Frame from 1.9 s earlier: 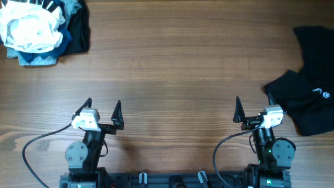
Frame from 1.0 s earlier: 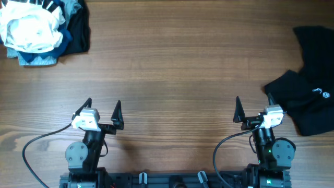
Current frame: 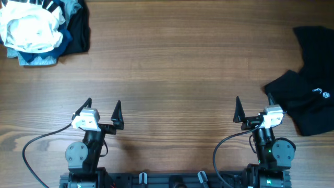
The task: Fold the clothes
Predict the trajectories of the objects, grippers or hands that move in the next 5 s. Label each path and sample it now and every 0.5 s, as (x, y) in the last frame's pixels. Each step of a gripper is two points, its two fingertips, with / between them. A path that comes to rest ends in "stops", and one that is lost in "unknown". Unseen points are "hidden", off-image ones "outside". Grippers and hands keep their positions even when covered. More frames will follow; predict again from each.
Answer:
black polo shirt with white logo: (314, 85) (314, 85) (314, 85) (314, 85) (314, 85) (313, 84) (308, 83) (260, 82) (211, 81) stops
robot's left gripper: (91, 99)/(118, 101) (95, 97)/(122, 102) (98, 87)/(124, 92) (102, 69)/(126, 67) (109, 71)/(131, 68) (109, 71)/(130, 68) (108, 67)/(130, 65) (88, 66)/(109, 59) (79, 62)/(101, 54) (121, 44)/(143, 46) (167, 53)/(186, 61)
robot's right gripper: (238, 99)/(268, 95) (240, 97)/(271, 93) (246, 77)/(276, 75) (238, 52)/(263, 54) (269, 74)/(286, 89) (270, 81)/(278, 88) (250, 78)/(250, 78) (165, 78)/(165, 78) (166, 93)/(178, 89) (217, 54)/(237, 57) (245, 49)/(265, 56)

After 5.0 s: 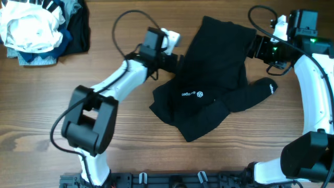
black polo shirt with white logo: (211, 81) (211, 81) (211, 81) (208, 82) (194, 82) (176, 82) (158, 81) (195, 73) (210, 70) stops
robot's left gripper: (167, 53)/(186, 61) (174, 57)/(190, 68) (181, 61)/(188, 67) (182, 66)/(182, 66) (121, 72)/(121, 72) (105, 81)/(124, 75) (96, 72)/(119, 63) (107, 57)/(130, 50) (134, 49)/(156, 48) (134, 51)/(151, 47) (142, 47)/(143, 47)
robot's right gripper: (245, 49)/(265, 56) (247, 49)/(267, 56) (247, 48)/(268, 56) (247, 50)/(267, 57) (234, 57)/(253, 63) (203, 68)/(220, 70) (204, 78)/(205, 78) (260, 56)/(260, 56) (250, 49)/(264, 55) (246, 46)/(259, 52) (239, 54)/(249, 58)

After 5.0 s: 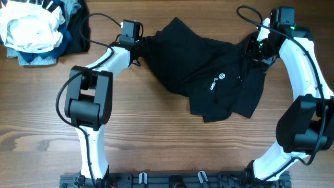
black polo shirt with white logo: (210, 70) (202, 70) (192, 70) (186, 70) (189, 71) (191, 71) (188, 71) (184, 70) stops
robot's left gripper: (141, 47)/(143, 46) (120, 56)/(120, 56) (95, 59)/(95, 59) (94, 61)/(94, 61) (114, 60)/(114, 60) (118, 60)/(118, 60) (96, 60)/(96, 60) stops
robot's right gripper: (239, 53)/(249, 57) (240, 67)/(251, 71) (233, 91)/(243, 95) (227, 98)/(233, 100) (245, 88)/(248, 90) (251, 66)/(258, 69) (219, 91)/(228, 94) (208, 104)/(218, 106) (206, 108)/(213, 109) (207, 113)/(214, 115) (207, 112)/(214, 113)

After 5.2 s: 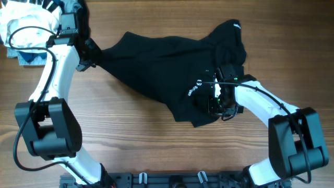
black polo shirt with white logo: (183, 70) (183, 70) (183, 70) (183, 70) (183, 70) (183, 70) (183, 70) (182, 70) (182, 70) (178, 60) (182, 52)
robot's left gripper: (94, 59)/(94, 59) (94, 59)/(94, 59) (94, 59)/(94, 59) (93, 59)/(94, 59) (93, 59)/(94, 59) (93, 59)/(94, 59) (93, 59)/(94, 59) (93, 59)/(94, 59) (93, 59)/(93, 59) (78, 48)/(78, 48) (65, 23)/(65, 23)
robot's right gripper: (208, 112)/(215, 113) (208, 111)/(212, 112) (208, 112)/(211, 112) (207, 112)/(212, 112) (204, 113)/(209, 113) (208, 111)/(212, 111) (207, 111)/(212, 111) (206, 111)/(210, 111) (207, 113)/(208, 113) (234, 75)/(234, 75) (301, 36)/(301, 36)

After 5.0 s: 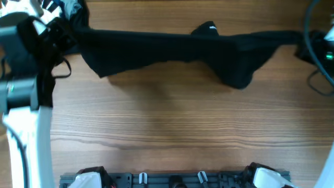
black polo shirt with white logo: (183, 51) (185, 86) (196, 123) (192, 95) (188, 67) (181, 58) (178, 63) (179, 64) stops
robot's left gripper: (65, 22)/(65, 22) (56, 36)/(56, 36) (60, 35)/(60, 35) (106, 11)/(106, 11) (116, 5)/(116, 5) (93, 0)/(93, 0) (95, 20)/(95, 20) (98, 39)/(98, 39) (96, 53)/(111, 45) (87, 54)/(110, 42) (88, 82)/(112, 67)
robot's right gripper: (305, 35)/(305, 35) outside outside (305, 17)/(305, 17) (261, 2)/(261, 2) outside (238, 12)/(238, 12) (246, 35)/(246, 35) (243, 39)/(253, 43) (252, 37)/(262, 41) (251, 54)/(263, 59)

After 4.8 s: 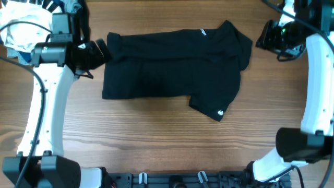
robot's left gripper: (84, 70)/(108, 56) (97, 93)/(114, 80) (104, 100)/(114, 91) (107, 92)/(108, 92) (107, 92)/(108, 92) (107, 92)/(108, 92) (105, 93)/(105, 93) (96, 88)/(96, 88) (93, 73)/(94, 72) (99, 70)/(99, 70) (93, 71)/(104, 64)
robot's right gripper: (257, 45)/(269, 50) (240, 76)/(251, 81) (225, 91)/(237, 97) (221, 98)/(231, 103) (218, 112)/(227, 116) (217, 115)/(220, 117) (232, 107)/(232, 107) (246, 101)/(246, 101) (242, 68)/(243, 68) (233, 57)/(233, 57) (223, 49)/(230, 51)

